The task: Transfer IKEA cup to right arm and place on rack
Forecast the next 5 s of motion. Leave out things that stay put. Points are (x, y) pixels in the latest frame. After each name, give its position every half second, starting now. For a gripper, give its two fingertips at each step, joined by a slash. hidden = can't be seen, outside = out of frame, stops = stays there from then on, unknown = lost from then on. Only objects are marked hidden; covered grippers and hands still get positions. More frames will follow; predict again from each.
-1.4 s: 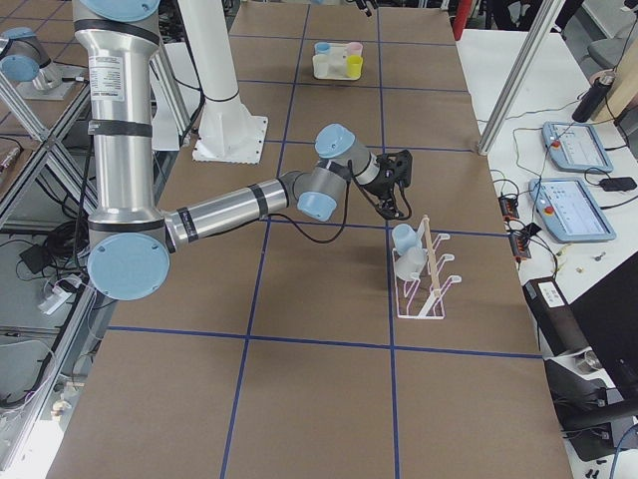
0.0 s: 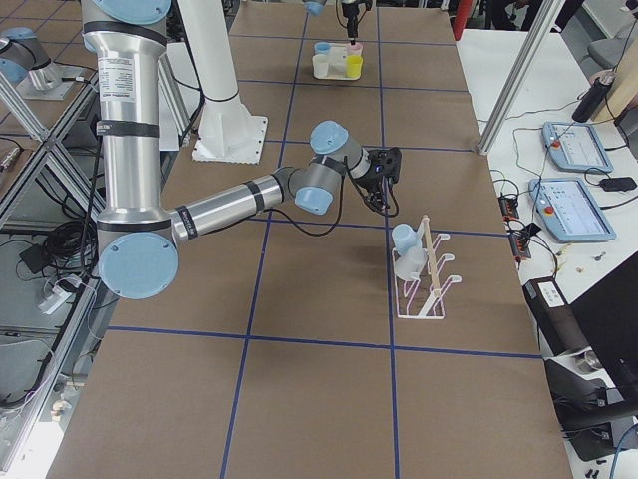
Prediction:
pink cup: (355, 52) (356, 48) (357, 45) (359, 42) (364, 39) (369, 37) (373, 35) (365, 36) (360, 35) (357, 34) (353, 34)
robot's left gripper: (354, 39)/(351, 46) (353, 45)/(351, 49) (352, 46)/(352, 46) (359, 34)/(359, 35) (368, 14)/(368, 14) (374, 21)/(374, 21) (371, 39)/(371, 39) (361, 43)/(361, 42) (356, 42)/(356, 42) (350, 44)/(351, 43) (347, 41)/(347, 41)
robot's right gripper: (391, 179)/(387, 206) (391, 179)/(387, 207) (392, 177)/(389, 205) (393, 173)/(390, 201) (393, 148)/(387, 175) (379, 97)/(368, 123) (364, 55)/(351, 80) (358, 28)/(343, 52) (360, 26)/(343, 49) stops

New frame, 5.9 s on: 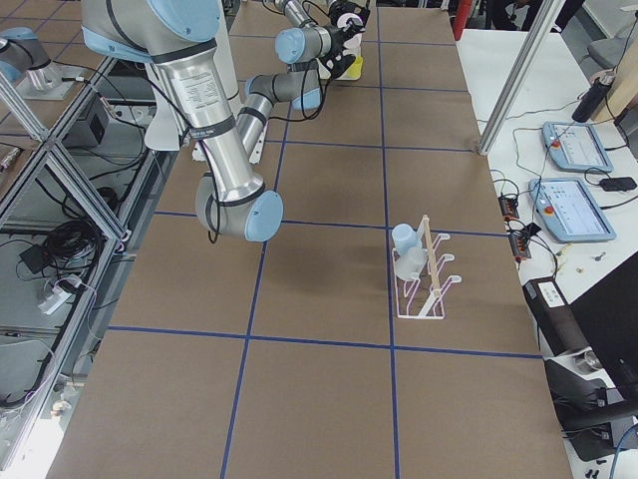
pink cup: (351, 32) (368, 67) (386, 134) (401, 196) (405, 243) (405, 277) (409, 279) (409, 283) stops
robot's left gripper: (345, 42)/(347, 34) (346, 48)/(353, 24) (350, 52)/(358, 29) (352, 54)/(358, 32) (352, 55)/(359, 33) (351, 54)/(358, 31) (352, 54)/(358, 31) (352, 53)/(358, 31) (359, 49)/(364, 28) (371, 34)/(368, 23) (371, 24)/(367, 23)
robot's right gripper: (363, 30)/(350, 44) (378, 59)/(367, 77) (396, 128)/(388, 148) (411, 196)/(406, 218) (415, 250)/(415, 271) (419, 260)/(419, 281) (425, 263)/(425, 284) (424, 265)/(424, 292) (424, 255)/(425, 284) (418, 210)/(415, 240) (414, 198)/(411, 228)

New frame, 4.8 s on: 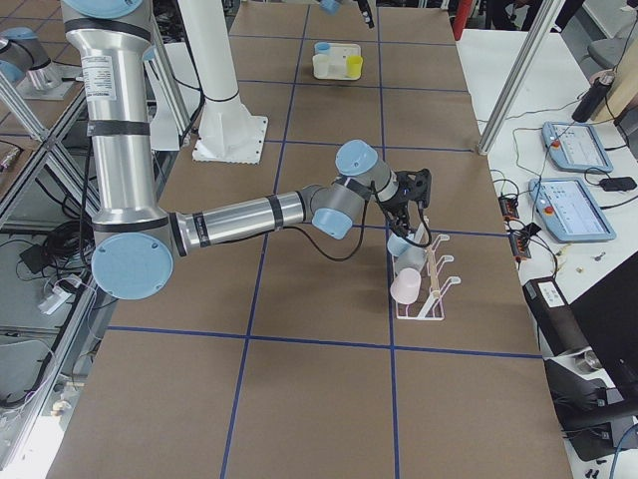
light blue cup: (322, 52) (322, 52) (322, 52) (322, 52) (322, 51) (323, 50) (328, 46) (344, 36) (360, 30) (377, 35) (381, 34)
robot's left gripper: (371, 27)/(368, 22) (366, 22)/(363, 25) (348, 20)/(346, 25) (333, 30)/(332, 36) (325, 40)/(325, 46) (324, 45)/(324, 48) (322, 43)/(322, 43) (335, 27)/(335, 27) (361, 22)/(361, 22) (379, 30)/(379, 30) (376, 34)/(376, 34)
robot's right gripper: (415, 202)/(412, 231) (413, 196)/(410, 225) (410, 195)/(408, 224) (408, 193)/(407, 222) (407, 192)/(406, 220) (407, 192)/(405, 220) (407, 189)/(406, 217) (409, 181)/(407, 210) (408, 147)/(403, 175) (399, 101)/(388, 129) (386, 58)/(370, 85)

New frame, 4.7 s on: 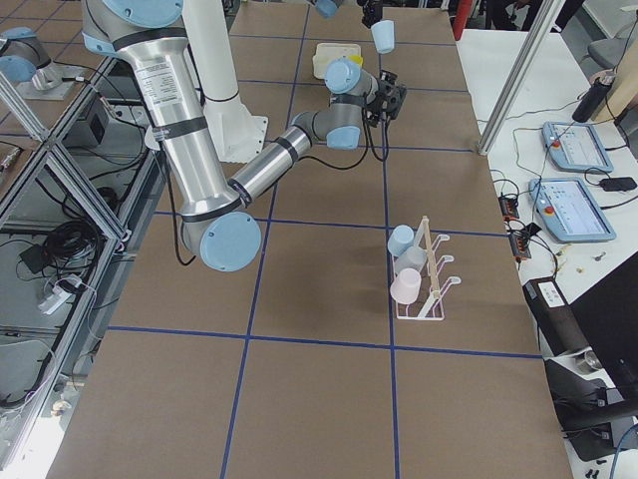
light blue cup: (383, 36) (380, 33) (377, 31) (375, 29) (373, 28) (372, 27) (371, 26) (370, 25) (375, 35) (390, 63) (412, 113)
robot's left gripper: (378, 36)/(378, 36) (374, 33)/(374, 33) (369, 32)/(370, 32) (364, 33)/(364, 33) (363, 33)/(363, 32) (363, 33)/(363, 32) (363, 34)/(364, 31) (358, 41)/(368, 19) (364, 38)/(374, 14) (382, 38)/(393, 14) (385, 38)/(393, 17)
robot's right gripper: (393, 88)/(381, 116) (386, 44)/(368, 70) (384, 21)/(364, 45) (383, 19)/(363, 43) (382, 19)/(363, 43) (383, 20)/(365, 42) (381, 22)/(366, 38) (380, 22)/(366, 38) (382, 25)/(368, 41) (395, 47)/(382, 65) (426, 102)/(418, 122)

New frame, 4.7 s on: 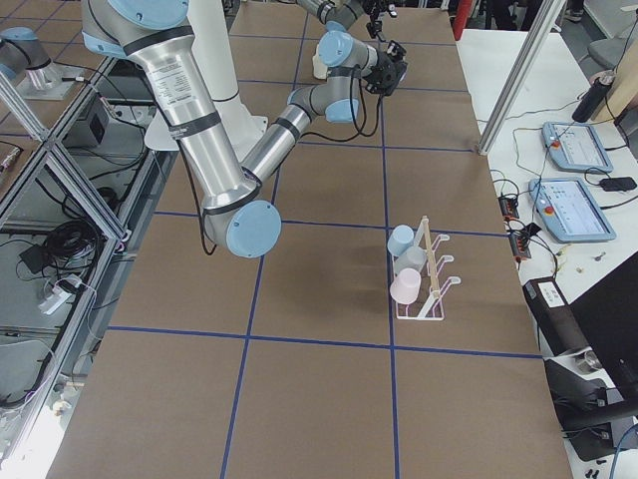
light blue cup: (395, 72) (421, 132) (447, 192) (453, 214) (451, 222) (450, 230) (449, 236) (447, 240) (442, 245) stops
robot's left gripper: (383, 39)/(393, 16) (385, 38)/(393, 16) (386, 36)/(394, 15) (386, 36)/(394, 14) (386, 35)/(394, 13) (385, 34)/(394, 12) (385, 33)/(393, 11) (384, 34)/(392, 12) (379, 36)/(383, 20) (366, 29)/(365, 27) (345, 34)/(343, 38)
robot's right gripper: (403, 63)/(392, 82) (438, 123)/(432, 143) (461, 188)/(461, 205) (462, 216)/(462, 233) (461, 222)/(461, 239) (459, 222)/(459, 239) (457, 224)/(457, 241) (456, 225)/(456, 249) (454, 214)/(455, 240) (449, 189)/(448, 216) (444, 172)/(443, 199)

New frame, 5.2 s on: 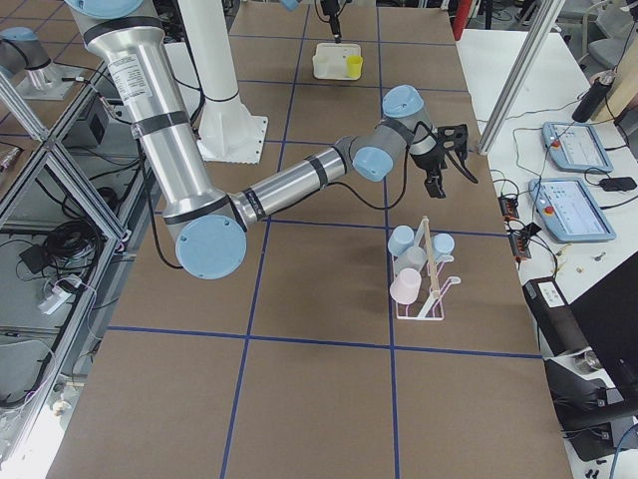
cream white cup: (321, 66) (321, 66) (322, 63) (324, 59) (325, 54) (331, 49) (342, 44) (354, 38) (375, 30) (385, 22) (379, 21)
robot's left gripper: (335, 43)/(334, 47) (323, 50)/(323, 55) (320, 55)/(320, 60) (320, 59)/(320, 61) (320, 58)/(320, 58) (329, 39)/(329, 39) (341, 37)/(341, 37) (355, 39)/(356, 39) (375, 35)/(375, 34) (381, 27)/(382, 27) (375, 25)/(376, 24)
robot's right gripper: (443, 168)/(441, 195) (441, 167)/(439, 193) (439, 166)/(438, 193) (439, 166)/(438, 192) (439, 165)/(438, 192) (439, 163)/(438, 190) (437, 154)/(435, 181) (415, 124)/(409, 151) (386, 76)/(373, 103) (371, 33)/(356, 60) (367, 18)/(353, 45)

